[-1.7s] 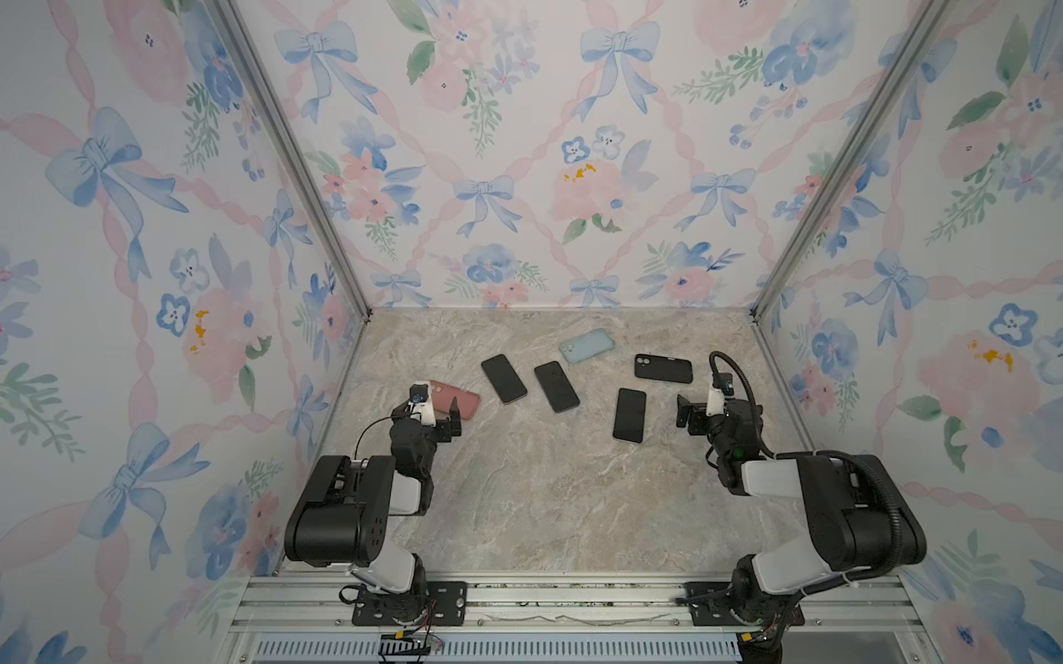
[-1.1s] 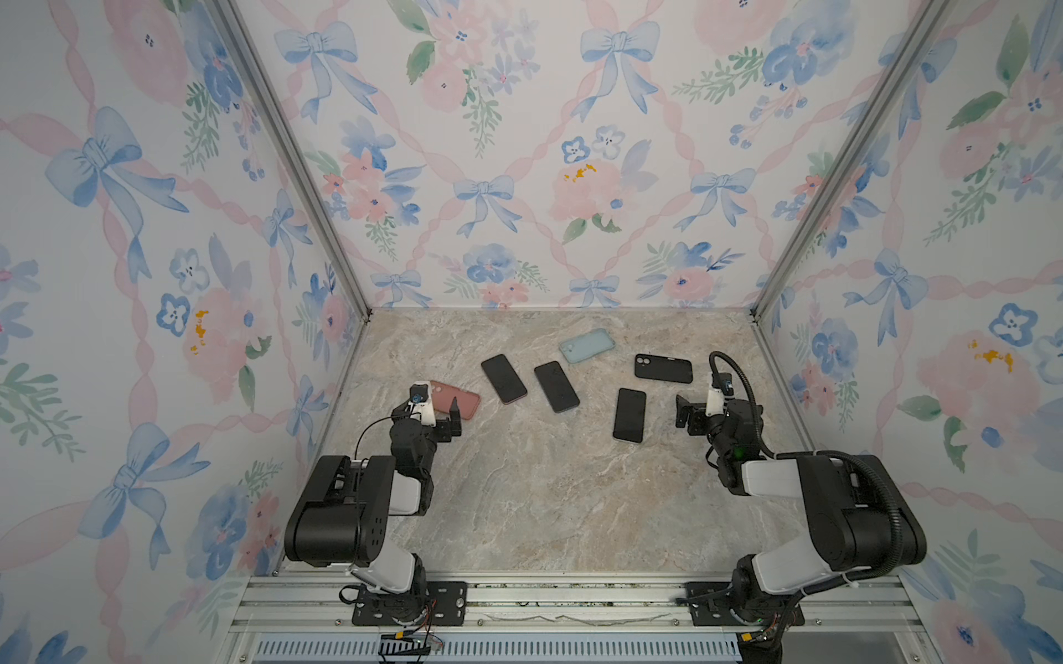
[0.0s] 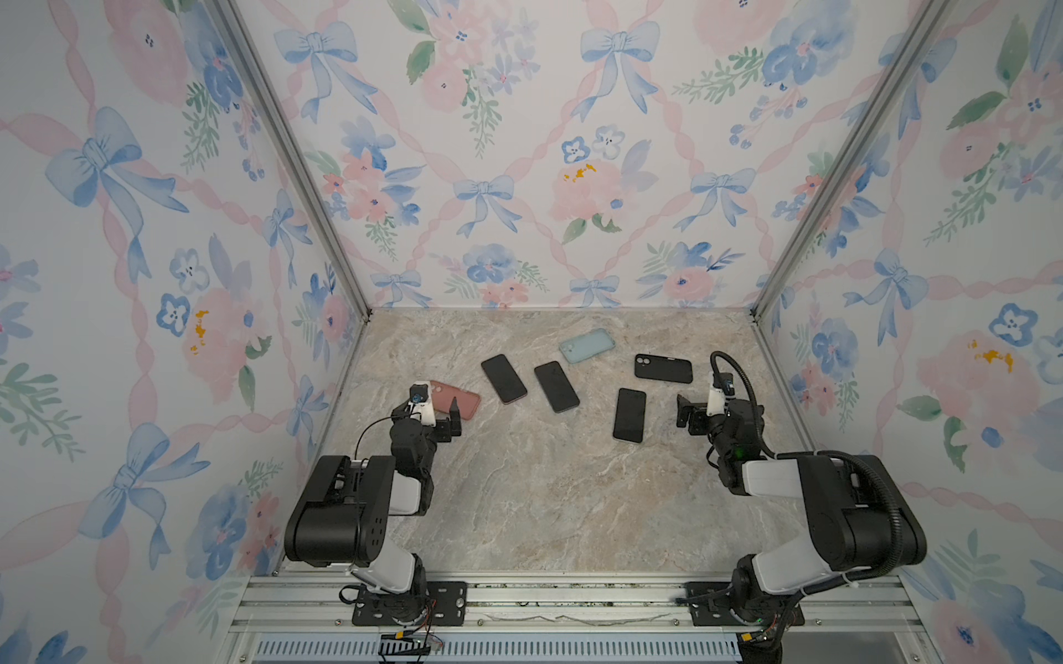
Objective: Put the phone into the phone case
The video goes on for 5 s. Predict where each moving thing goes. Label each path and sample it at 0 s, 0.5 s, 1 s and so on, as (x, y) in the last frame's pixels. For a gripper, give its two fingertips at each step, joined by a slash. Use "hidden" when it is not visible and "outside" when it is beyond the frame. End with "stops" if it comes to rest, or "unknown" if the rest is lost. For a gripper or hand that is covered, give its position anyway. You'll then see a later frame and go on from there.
robot's left gripper: (415, 399)/(455, 400) (416, 399)/(455, 400) (416, 399)/(456, 400) (421, 372)/(464, 372) (446, 377)/(483, 366) (437, 404)/(462, 390) (444, 415)/(459, 405) (446, 413)/(452, 409) stops
robot's right gripper: (680, 397)/(718, 396) (680, 397)/(718, 396) (680, 397)/(718, 396) (688, 380)/(729, 381) (606, 395)/(643, 384) (564, 411)/(595, 394) (555, 412)/(584, 395) (556, 408)/(586, 391) (557, 408)/(588, 391) (548, 416)/(580, 397) (545, 419)/(577, 399)

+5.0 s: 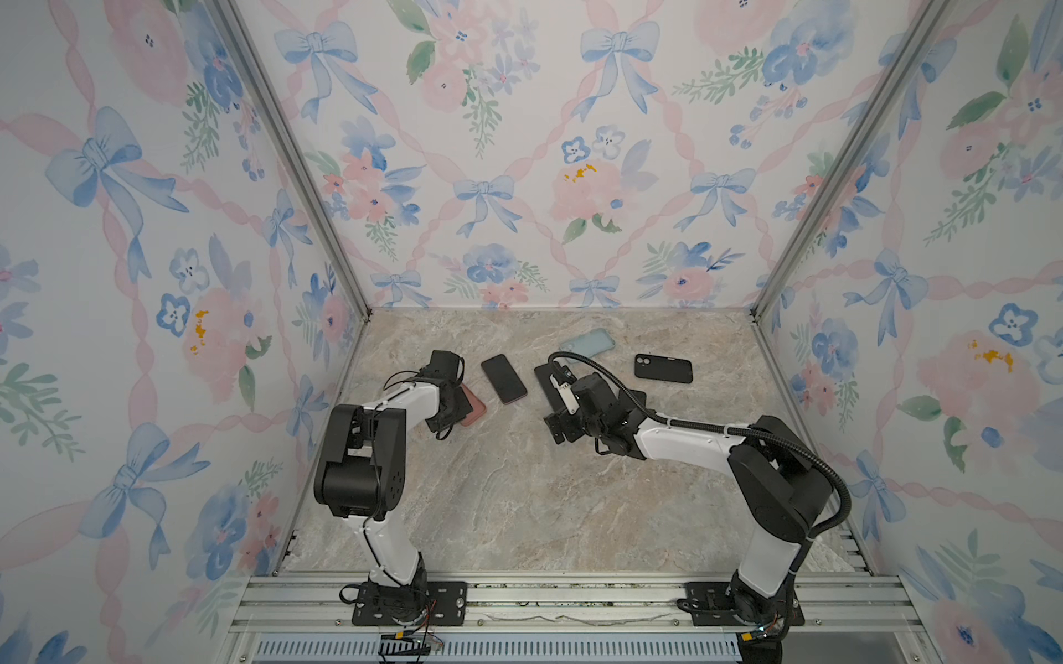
pink phone case: (463, 403) (476, 418) (488, 433) (504, 461) (513, 478) (520, 490) stops
robot's left gripper: (452, 418)/(457, 415) (454, 416)/(454, 416) (470, 438)/(471, 438) (490, 477)/(490, 477) (505, 504)/(505, 504) (501, 511)/(510, 509) (504, 514)/(517, 511) (507, 514)/(521, 510) (484, 450)/(503, 443) (468, 421)/(492, 411) (454, 415)/(483, 400)
robot's right gripper: (545, 419)/(577, 399) (546, 420)/(577, 399) (544, 423)/(576, 403) (546, 431)/(580, 418) (541, 453)/(575, 445) (537, 464)/(570, 456) (537, 465)/(570, 458) (537, 466)/(571, 458) (523, 435)/(557, 424) (510, 409)/(544, 394) (504, 402)/(537, 386)

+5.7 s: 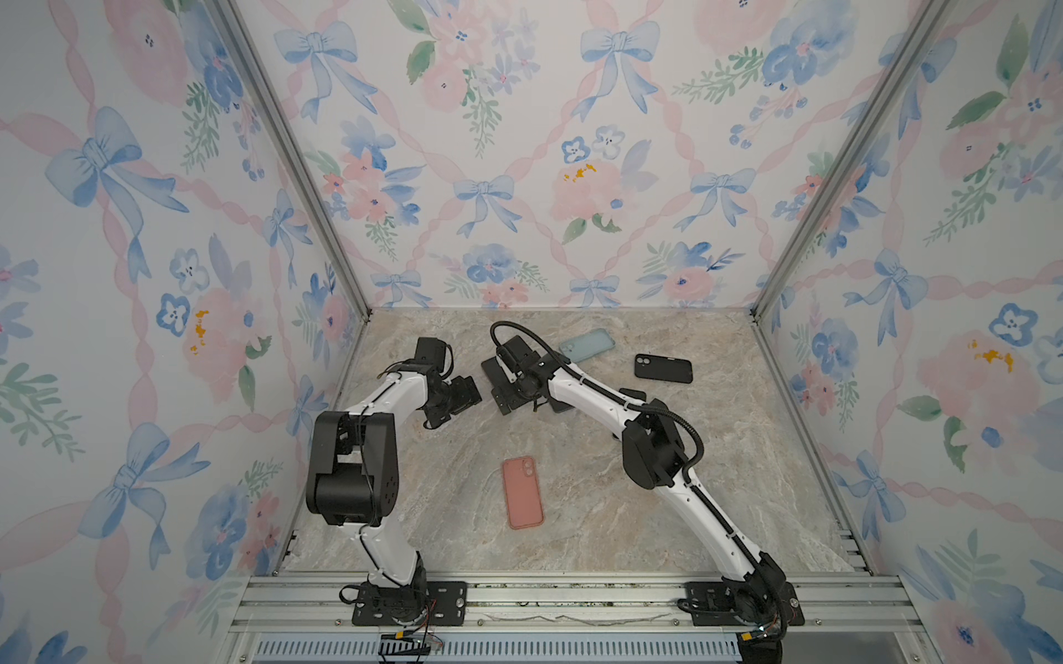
black phone: (503, 380) (503, 380) (509, 385) (515, 392) (519, 396) (520, 397) (520, 397) (520, 395) (523, 403) (529, 414) (534, 412)
robot's left gripper: (452, 416)/(480, 400) (454, 417)/(481, 400) (464, 412)/(486, 393) (479, 399)/(492, 380) (493, 387)/(499, 375) (502, 384)/(507, 374) (503, 382)/(505, 378) (503, 382)/(505, 379) (503, 387)/(504, 385) (511, 400)/(511, 399) (513, 400)/(514, 399)
robot's right gripper: (500, 402)/(531, 385) (504, 398)/(528, 386) (509, 402)/(531, 391) (518, 414)/(540, 403) (519, 416)/(541, 406) (519, 416)/(541, 406) (520, 416)/(541, 406) (519, 416)/(542, 405) (531, 404)/(561, 397) (555, 404)/(566, 423) (560, 410)/(564, 431)

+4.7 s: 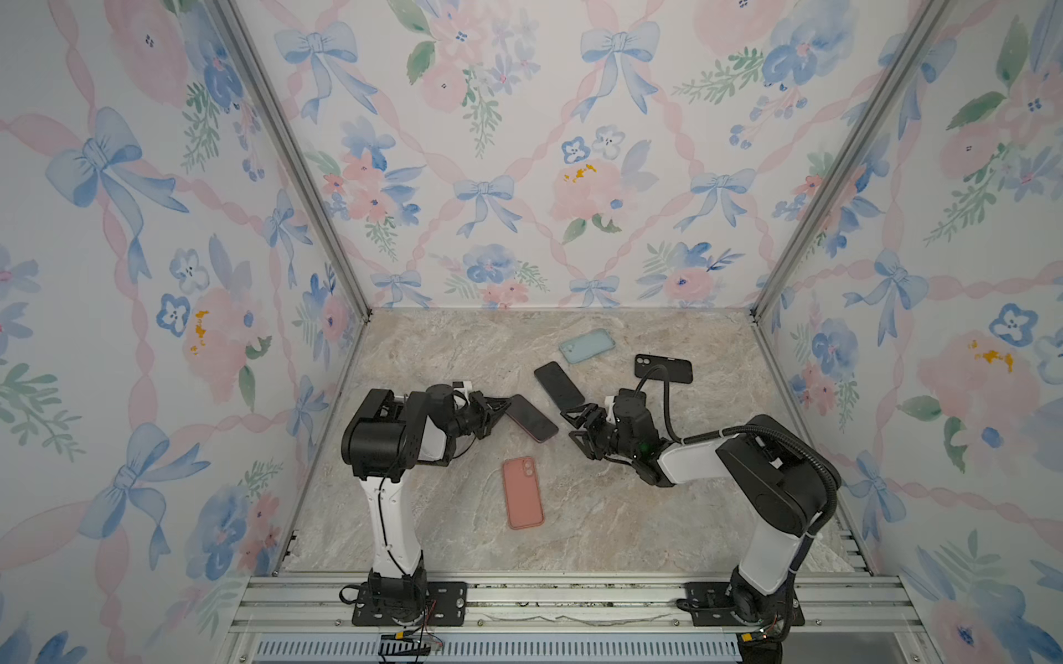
black phone: (531, 418) (536, 408) (536, 405) (536, 406) (540, 410) (559, 412) (578, 419) (593, 425) stops
robot's left gripper: (510, 404)/(511, 403) (515, 397)/(515, 396) (516, 395)/(516, 394) (516, 399)/(516, 394) (505, 410)/(509, 399) (504, 416)/(522, 414) (519, 438)/(537, 448) (513, 449)/(531, 459) (512, 456)/(526, 464) (518, 459)/(524, 462) (511, 456)/(514, 457)
robot's right gripper: (562, 412)/(570, 433) (560, 408)/(562, 426) (557, 411)/(558, 418) (557, 410)/(558, 412) (566, 408)/(567, 411) (585, 418)/(585, 420) (613, 417)/(614, 419) (618, 425)/(619, 426) stops

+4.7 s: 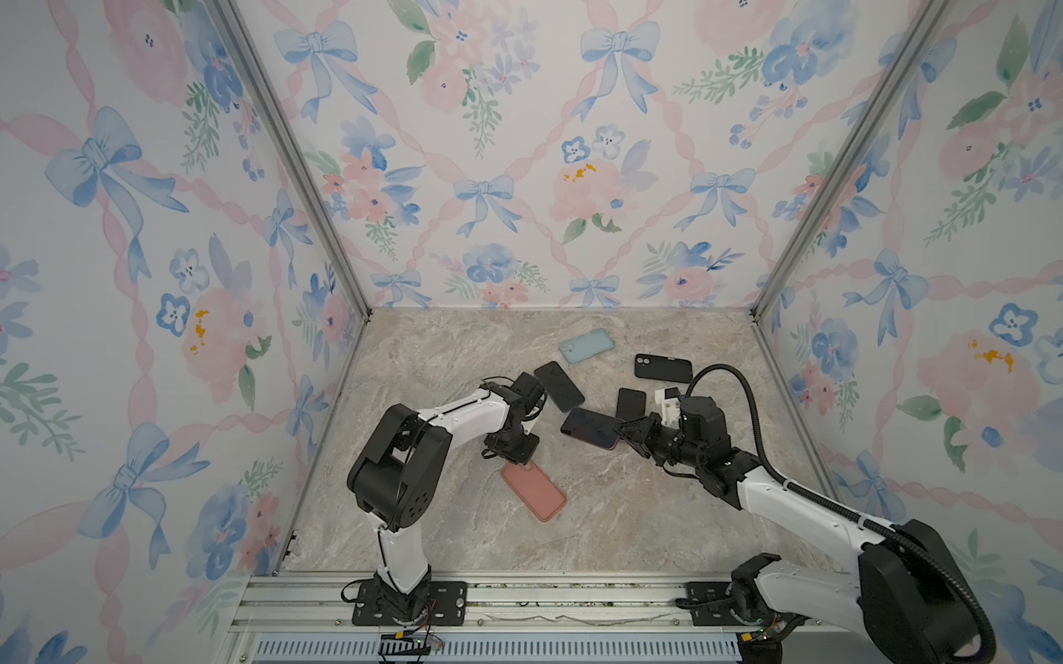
black phone: (591, 428) (586, 432) (574, 444) (562, 457) (550, 470) stops
robot's left gripper: (516, 458)/(520, 460) (512, 457)/(515, 458) (506, 452)/(515, 451) (495, 466)/(510, 458) (501, 466)/(516, 458) (504, 467)/(518, 459) stops
robot's right gripper: (615, 427)/(616, 429) (611, 430)/(612, 432) (594, 447)/(596, 449) (576, 458)/(577, 460) (573, 463)/(574, 464) (571, 463)/(573, 465) stops

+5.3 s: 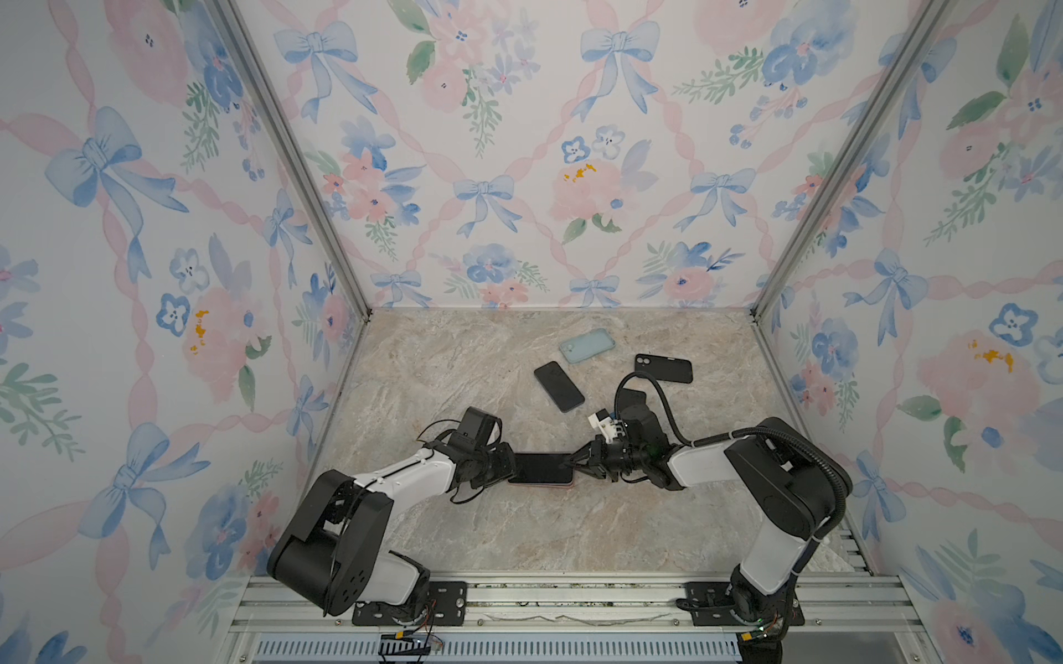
pink phone case: (540, 470) (541, 470) (546, 472) (556, 476) (562, 478) stops
black phone: (541, 468) (541, 468) (546, 470) (556, 474) (562, 476) stops
robot's left gripper: (510, 473)/(523, 467) (511, 472)/(515, 471) (512, 470)/(512, 469) (529, 478)/(532, 477) (531, 476)/(537, 474) (531, 478)/(541, 475) (529, 485)/(540, 481) (531, 486)/(540, 483) (532, 486)/(539, 483) (528, 487)/(540, 483) (538, 508)/(554, 503)
robot's right gripper: (565, 463)/(567, 465) (565, 464)/(567, 465) (565, 464)/(568, 466) (567, 468)/(580, 473) (575, 470)/(599, 473) (589, 475)/(609, 473) (589, 482)/(603, 481) (590, 488)/(599, 487) (591, 489)/(597, 488) (591, 488)/(605, 485) (579, 457)/(595, 448)

